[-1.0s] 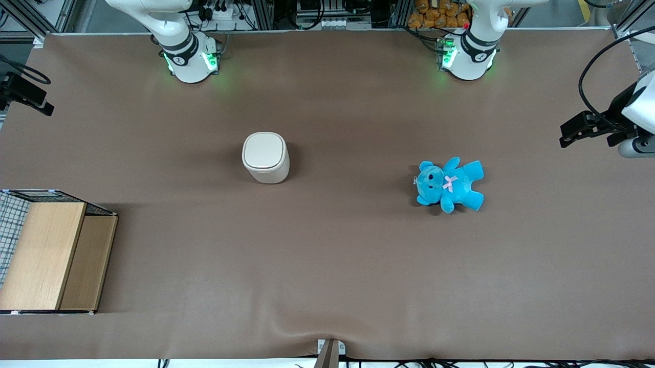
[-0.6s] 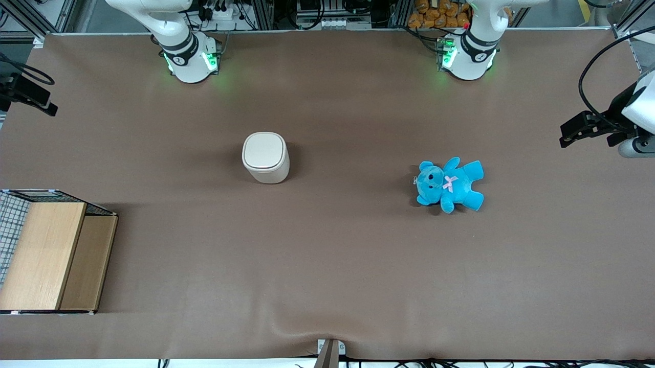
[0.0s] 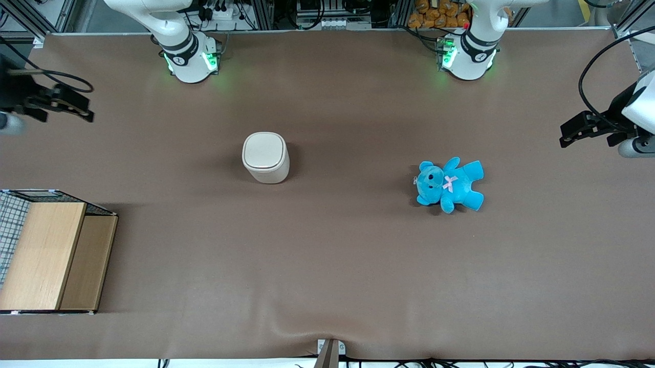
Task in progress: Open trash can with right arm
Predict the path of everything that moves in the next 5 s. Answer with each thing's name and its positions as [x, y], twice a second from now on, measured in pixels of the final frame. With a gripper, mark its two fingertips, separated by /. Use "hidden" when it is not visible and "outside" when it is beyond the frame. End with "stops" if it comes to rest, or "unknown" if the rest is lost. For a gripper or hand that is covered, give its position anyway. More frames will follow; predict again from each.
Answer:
gripper: [48, 118]/[91, 118] [121, 128]/[161, 123] [200, 133]/[209, 132] [243, 142]/[243, 142] [251, 147]/[251, 147] [254, 148]/[254, 148] [254, 148]/[255, 148] [251, 144]/[251, 144] [199, 152]/[218, 153] [122, 162]/[156, 162] [45, 149]/[84, 147]

